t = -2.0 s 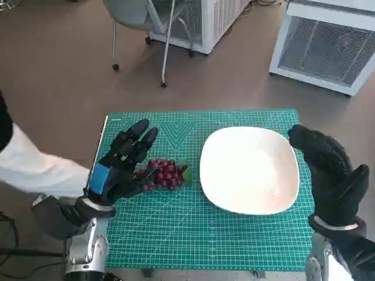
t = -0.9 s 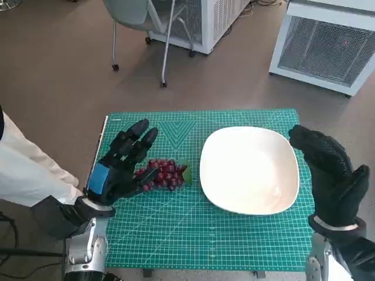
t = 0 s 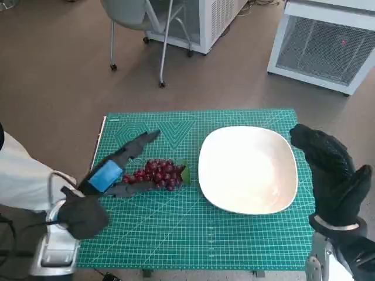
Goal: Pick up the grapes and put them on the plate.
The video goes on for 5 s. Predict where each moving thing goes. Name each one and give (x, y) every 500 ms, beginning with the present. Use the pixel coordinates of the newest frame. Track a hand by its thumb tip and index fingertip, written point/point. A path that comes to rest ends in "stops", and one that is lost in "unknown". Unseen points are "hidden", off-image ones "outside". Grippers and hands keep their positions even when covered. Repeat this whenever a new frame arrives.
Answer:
bunch of red grapes: (159, 175) (159, 175) (159, 175) (159, 175) (159, 175) hidden hidden (159, 174) (159, 174) (159, 173) (161, 167)
left robot hand: (154, 185)/(159, 132) (150, 187)/(169, 151) (154, 190)/(176, 152) (158, 189)/(176, 152) (160, 184)/(174, 153) (162, 182)/(174, 157) (163, 180)/(174, 158) (163, 179)/(174, 161) (163, 178)/(174, 163) (162, 178)/(174, 164) (164, 173)/(177, 157)

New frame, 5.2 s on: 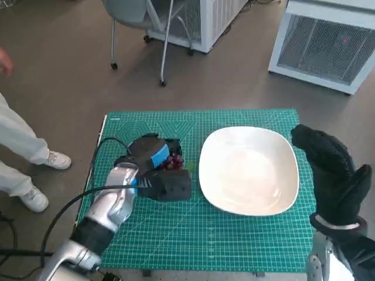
bunch of red grapes: (162, 164) (172, 151) (179, 146) (208, 151) (246, 155) (260, 156) (260, 155) (251, 166) (241, 175) stops
left robot hand: (165, 170)/(178, 154) (173, 158)/(189, 138) (178, 154)/(196, 132) (207, 157)/(228, 136) (245, 161)/(268, 141) (259, 162)/(281, 145) (258, 161)/(279, 143) (257, 171)/(285, 142) (250, 174)/(283, 140) (234, 162)/(253, 117) (211, 151)/(213, 98)
right robot hand: (367, 167)/(295, 131) (367, 164)/(294, 129) (366, 166)/(294, 129) (369, 168)/(296, 130) (373, 171)/(298, 132) (374, 174)/(300, 134) (374, 176)/(301, 135) (374, 175)/(300, 135) (374, 175)/(300, 136) stops

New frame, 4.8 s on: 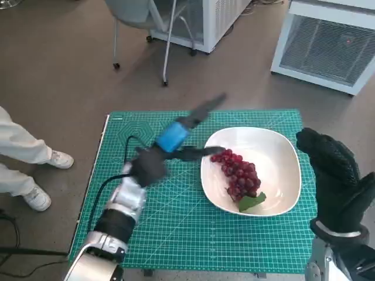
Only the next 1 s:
left robot hand: (223, 150)/(225, 95) (193, 152)/(196, 101) (164, 154)/(167, 106)

